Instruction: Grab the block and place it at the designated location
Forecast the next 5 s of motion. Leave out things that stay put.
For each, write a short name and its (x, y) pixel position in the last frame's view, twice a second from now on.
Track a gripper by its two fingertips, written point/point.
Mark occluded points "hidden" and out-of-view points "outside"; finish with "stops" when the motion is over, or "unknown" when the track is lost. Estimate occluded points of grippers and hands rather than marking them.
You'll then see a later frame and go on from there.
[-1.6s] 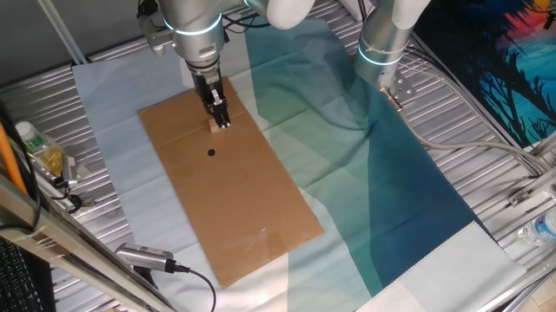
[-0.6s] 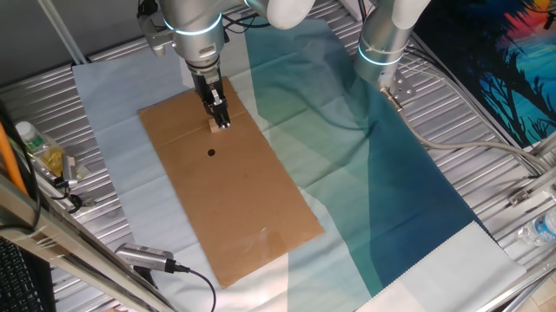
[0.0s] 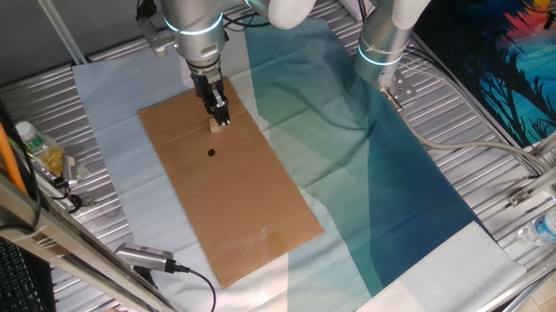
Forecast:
gripper: (223, 127)/(207, 105) (219, 121)/(211, 115) (215, 118)/(215, 117) (215, 119)/(215, 119) (213, 117)/(213, 117) (211, 113)/(211, 113) (209, 112)/(209, 112) (208, 111)/(208, 111) (207, 112)/(202, 109) stops

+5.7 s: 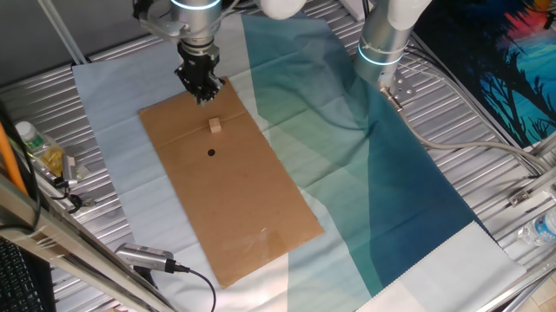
gripper: (201, 106)/(201, 106) (201, 106)/(195, 104) (200, 107)/(194, 106) (205, 111)/(191, 110) (207, 120)/(193, 120) (209, 120)/(195, 121) (217, 119)/(203, 121) (219, 123)/(205, 124) stops

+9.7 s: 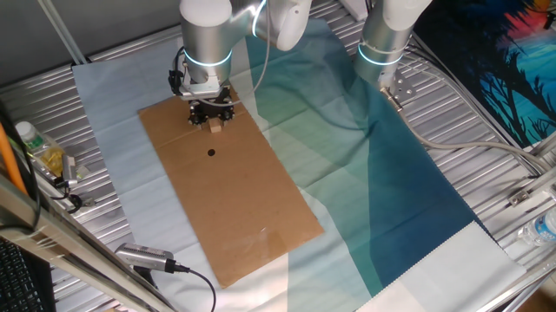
small wooden block: (215, 125) (215, 125) (213, 125) (213, 126) (213, 127) (214, 135) (214, 141) (213, 144) (211, 146) stops
gripper: (223, 128)/(203, 131) (223, 129)/(203, 132) (217, 131)/(208, 132) (217, 131)/(208, 132) (218, 131)/(209, 132) (219, 141)/(210, 141) (221, 148)/(212, 147) (219, 148)/(210, 147) (216, 150)/(206, 149) stops

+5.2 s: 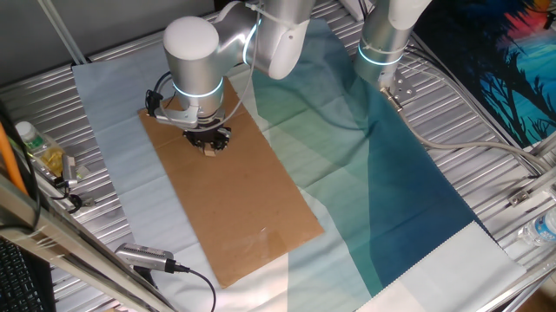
gripper: (215, 154)/(206, 153) (215, 155)/(206, 154) (215, 156)/(205, 155) (215, 155)/(206, 155) (215, 156)/(205, 155) (216, 156)/(203, 154) (221, 150)/(202, 148) (223, 148)/(204, 144) (228, 152)/(218, 147) (227, 156)/(227, 156) (227, 160)/(227, 160)

